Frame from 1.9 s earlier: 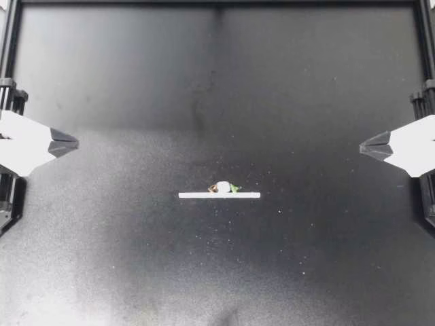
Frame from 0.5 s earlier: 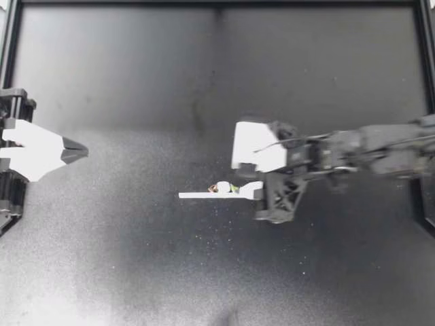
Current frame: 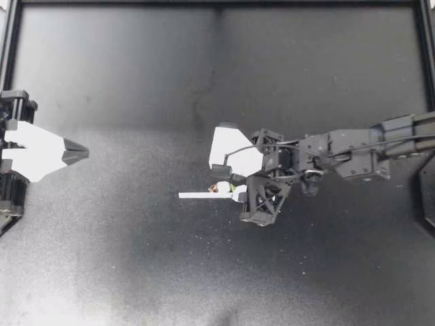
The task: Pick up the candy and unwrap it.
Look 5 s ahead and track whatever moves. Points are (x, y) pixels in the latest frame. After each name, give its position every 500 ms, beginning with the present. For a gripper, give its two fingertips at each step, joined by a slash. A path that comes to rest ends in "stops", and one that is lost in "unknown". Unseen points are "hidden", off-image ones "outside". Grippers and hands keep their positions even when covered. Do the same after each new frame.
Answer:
wrapped candy: (224, 187) (221, 183) (218, 179) (215, 177) (208, 185) (213, 182) (216, 181) (213, 182) stops
robot's left gripper: (76, 148)/(76, 153) (76, 148)/(76, 154) (77, 150)/(77, 155) (89, 155)/(89, 162) (126, 149)/(125, 182) (178, 155)/(176, 189) (187, 157)/(185, 191) (188, 156)/(185, 191) (189, 166)/(187, 184) (186, 175)/(186, 176) (180, 177)/(180, 177)
robot's right gripper: (236, 200)/(240, 170) (235, 197)/(240, 169) (235, 184)/(236, 180) (233, 181)/(233, 181) (230, 188)/(230, 188) (240, 185)/(240, 185) (239, 186)/(239, 186) (236, 187)/(236, 187) (234, 186)/(234, 186) (235, 186)/(235, 186) (240, 185)/(240, 185)

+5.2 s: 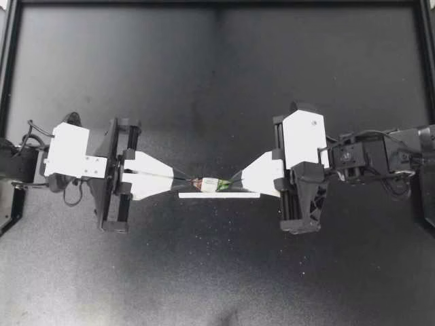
wrapped candy: (210, 185) (210, 183) (211, 181) (211, 178) (211, 177) (209, 177) (206, 177) (209, 182) (213, 188) (211, 183) (215, 167)
robot's left gripper: (178, 177)/(178, 177) (177, 177)/(177, 177) (186, 179)/(186, 179) (179, 174)/(179, 174) (187, 174)/(187, 174) (176, 172)/(176, 172) (175, 172)/(175, 172) (174, 175)/(174, 175) (183, 172)/(183, 172) (172, 165)/(172, 165) (177, 157)/(177, 157)
robot's right gripper: (241, 184)/(241, 184) (242, 178)/(242, 178) (233, 178)/(233, 178) (241, 177)/(241, 177) (231, 178)/(231, 178) (243, 175)/(243, 175) (245, 172)/(245, 172) (250, 165)/(250, 164) (243, 168)/(244, 147) (231, 150)/(232, 119) (229, 154)/(220, 127)

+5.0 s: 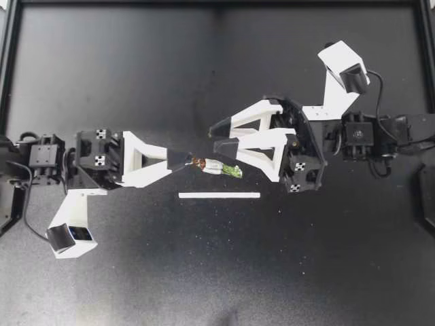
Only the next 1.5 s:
robot's right gripper: (229, 154)/(220, 127) (223, 167)/(215, 138) (222, 169)/(215, 140) (218, 163)/(215, 149)

